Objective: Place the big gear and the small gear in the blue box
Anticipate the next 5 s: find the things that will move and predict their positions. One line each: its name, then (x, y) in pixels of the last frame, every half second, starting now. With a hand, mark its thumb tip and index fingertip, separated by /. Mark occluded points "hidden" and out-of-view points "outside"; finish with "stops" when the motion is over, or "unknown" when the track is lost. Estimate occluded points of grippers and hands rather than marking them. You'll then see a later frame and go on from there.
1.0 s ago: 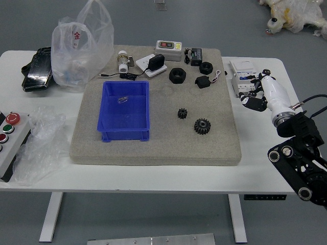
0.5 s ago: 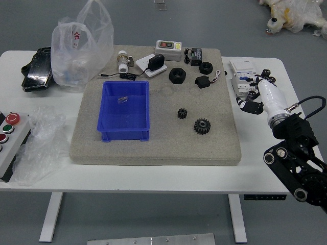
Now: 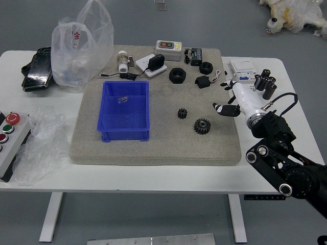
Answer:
small black gear: (182, 113) (182, 113) (182, 113) (183, 114) (175, 109) (139, 95) (127, 109) (140, 122) (144, 125) stops
white and black robot hand: (214, 104)/(221, 85) (186, 114)/(188, 92) (178, 119)/(180, 100) (177, 120)/(177, 107) (172, 115)/(170, 106) (136, 102)/(132, 92) (126, 115)/(120, 106) (130, 120)/(122, 90) (170, 108)/(173, 73) (196, 123)/(203, 91) (197, 131)/(206, 103)

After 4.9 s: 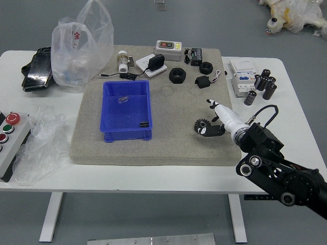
small black gear: (144, 125) (144, 125) (144, 125) (144, 125) (144, 125) (144, 125) (134, 117) (129, 112) stops
big black gear: (202, 126) (202, 126) (201, 129) (187, 110) (149, 103) (133, 114) (116, 124) (119, 124) (127, 119) (125, 120) (125, 121)
white and black robot hand: (198, 130)/(207, 101) (194, 136)/(203, 111) (198, 136)/(202, 119) (184, 118)/(186, 102) (148, 113)/(147, 93) (135, 115)/(129, 86) (137, 106)/(136, 69) (187, 68)/(196, 46) (260, 65)/(271, 46) (282, 66)/(295, 47) (292, 59)/(300, 46)

